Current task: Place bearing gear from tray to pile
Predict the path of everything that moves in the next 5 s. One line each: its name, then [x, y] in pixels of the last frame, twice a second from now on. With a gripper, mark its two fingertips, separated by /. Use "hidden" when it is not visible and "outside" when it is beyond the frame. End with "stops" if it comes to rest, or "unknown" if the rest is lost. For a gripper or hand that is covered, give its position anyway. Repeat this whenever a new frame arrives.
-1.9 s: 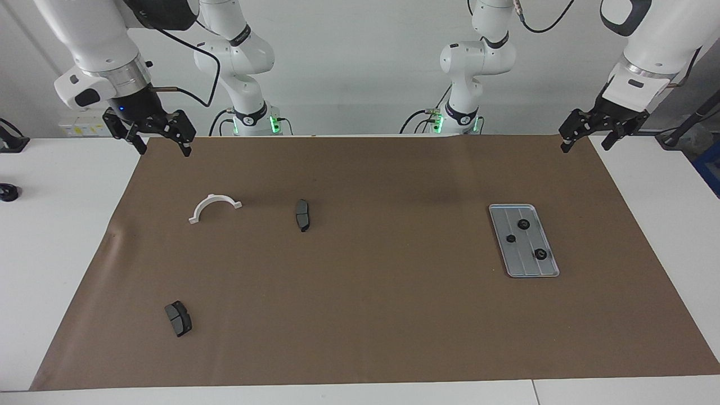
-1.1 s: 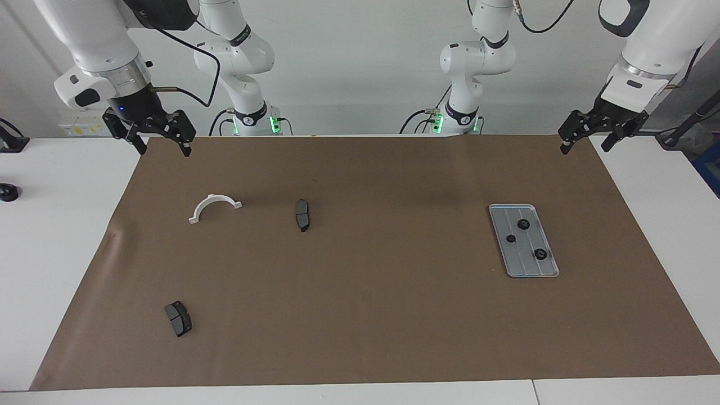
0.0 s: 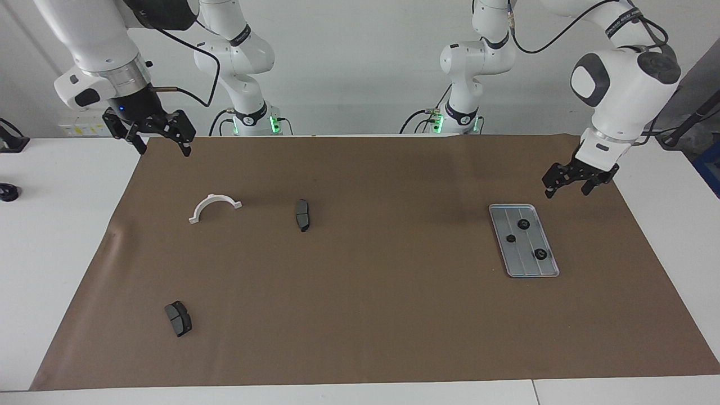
black bearing gear: [523, 224] [523, 224] [523, 224] [523, 224] [523, 224] [523, 225] [519, 228] [482, 235] [435, 248] [396, 265] [370, 275]
robot's left gripper: [551, 196]/[584, 192] [532, 220]/[563, 218] [521, 232]/[550, 229] [519, 231]/[540, 229] [518, 228]/[538, 226] [521, 225]/[531, 224] [523, 229]/[533, 228] [477, 236]/[489, 237] [429, 248]/[441, 251] [380, 270]/[391, 275] [361, 273]/[373, 279]

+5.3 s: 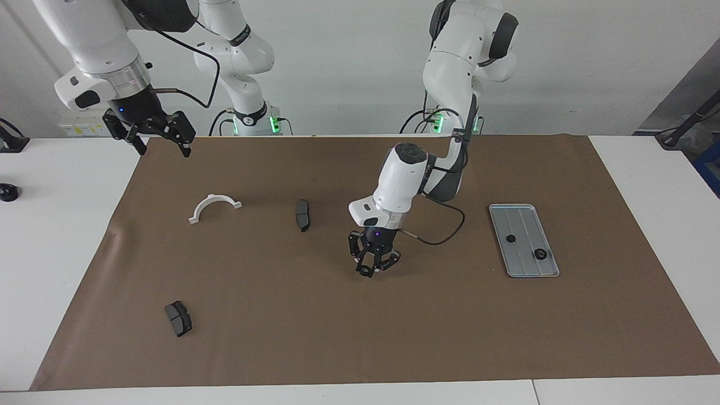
black bearing gear: [366, 271] [366, 277] [366, 278] [366, 278] [366, 278] [366, 278] [366, 278] [365, 278] [335, 277] [258, 265] [204, 252]
robot's left gripper: [359, 270]/[370, 275] [357, 262]/[386, 276] [406, 252]/[438, 262] [483, 235]/[515, 238] [525, 235]/[555, 233] [532, 244]/[560, 241] [541, 254]/[557, 251] [537, 259]/[555, 256] [537, 259]/[554, 256] [533, 258]/[550, 256] [534, 257]/[544, 256]
robot's right gripper: [144, 152]/[185, 154] [145, 152]/[186, 154] [188, 172]/[230, 171] [283, 235]/[321, 234] [341, 268]/[375, 266] [348, 280]/[380, 277] [353, 283]/[377, 280] [358, 284]/[370, 283] [346, 285]/[359, 284] [241, 269]/[255, 268] [195, 254]/[208, 252]

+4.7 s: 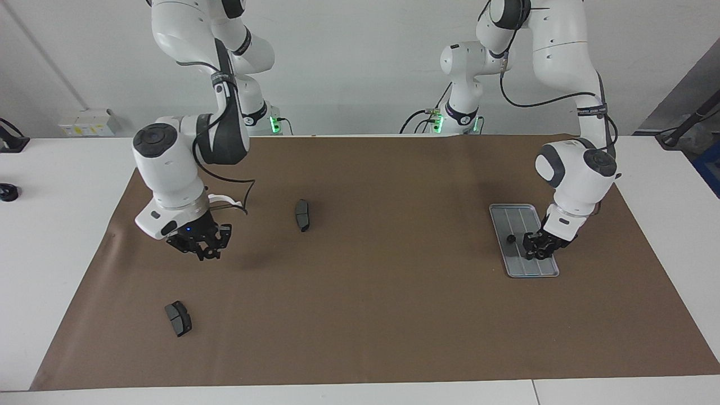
black bearing gear: [534, 254] [532, 254] [491, 254] [430, 252] [403, 264] [382, 271] [371, 276] stops
robot's left gripper: [531, 257]/[547, 255] [532, 257]/[542, 256] [489, 256]/[502, 258] [421, 253]/[433, 257] [385, 266]/[397, 271] [361, 273]/[373, 278] [364, 270]/[382, 278] [397, 257]/[429, 267] [479, 241]/[512, 244] [511, 241]/[541, 240] [504, 239]/[532, 238]
robot's right gripper: [202, 257]/[216, 256] [190, 256]/[203, 254] [195, 256]/[208, 254] [191, 261]/[216, 257] [193, 252]/[228, 250] [225, 250]/[261, 247] [243, 258]/[279, 255] [273, 265]/[310, 262] [338, 278]/[372, 274] [354, 279]/[386, 274] [360, 282]/[380, 279]

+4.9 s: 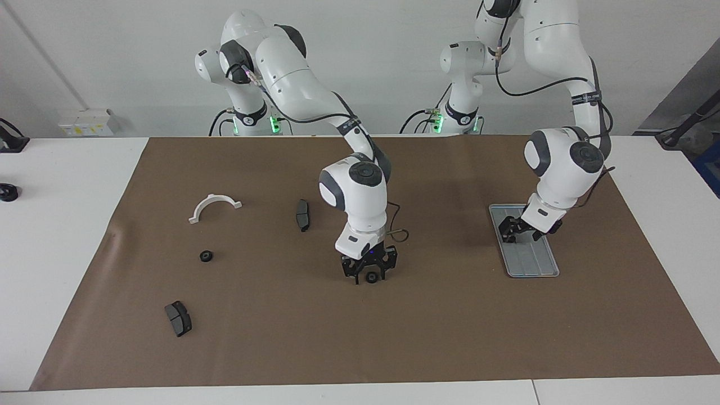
black bearing gear: [371, 277] [371, 277] [370, 277] [315, 267] [265, 254] [241, 242] [246, 243] stops
small black bearing gear: [511, 239] [511, 239] [511, 239] [511, 239] [510, 239] [509, 239] [491, 243] [438, 245] [399, 249] [381, 260] [379, 263]
robot's left gripper: [506, 240]/[534, 239] [501, 237]/[523, 236] [506, 239]/[520, 238] [508, 240]/[521, 240] [509, 240]/[519, 240] [509, 240]/[516, 240] [496, 245]/[503, 245] [436, 244]/[444, 246] [385, 248]/[392, 251] [374, 250]/[392, 256] [410, 243]/[442, 250]
robot's right gripper: [357, 282]/[382, 278] [361, 282]/[379, 279] [364, 281]/[376, 279] [329, 282]/[342, 281] [251, 249]/[264, 248] [233, 244]/[244, 243] [241, 245]/[252, 244] [226, 248]/[258, 245] [205, 245]/[241, 242] [217, 250]/[256, 246] [281, 254]/[317, 251]

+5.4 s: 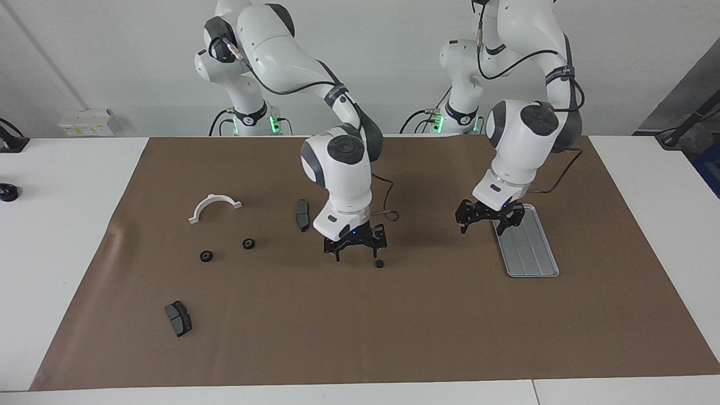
small black bearing gear: [379, 263] [379, 263] [379, 263] [379, 263] [379, 263] [379, 263] [343, 271] [274, 282] [234, 283] stops
robot's left gripper: [465, 231]/[498, 233] [507, 218]/[540, 215] [525, 181]/[559, 179] [530, 159]/[566, 157] [534, 155]/[569, 153] [539, 154]/[574, 152] [549, 160]/[585, 158] [554, 165]/[591, 163] stops
robot's right gripper: [339, 259]/[372, 256] [363, 262]/[395, 257] [372, 264]/[387, 262] [373, 265]/[387, 263] [372, 265]/[386, 263] [373, 265]/[383, 264] [365, 269]/[373, 269] [265, 282]/[275, 282] [222, 284]/[231, 283] [218, 284]/[241, 282] [190, 265]/[227, 264]

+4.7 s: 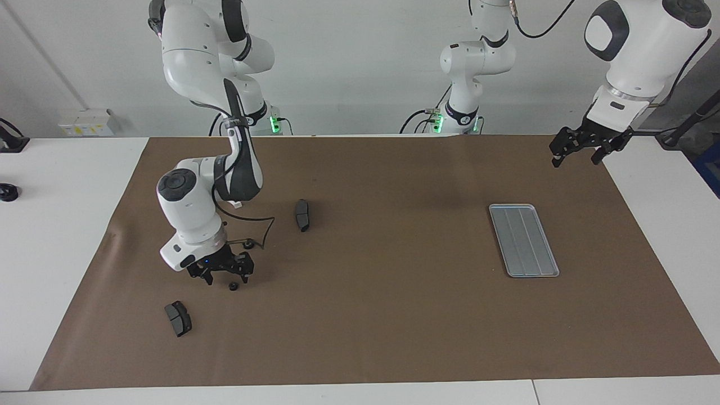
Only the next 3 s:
robot's right gripper: [211, 282]/[243, 281] [177, 248]/[215, 248] [141, 182]/[182, 182] [142, 157]/[181, 159] [139, 152]/[180, 155] [146, 145]/[188, 146] [145, 144]/[187, 146]

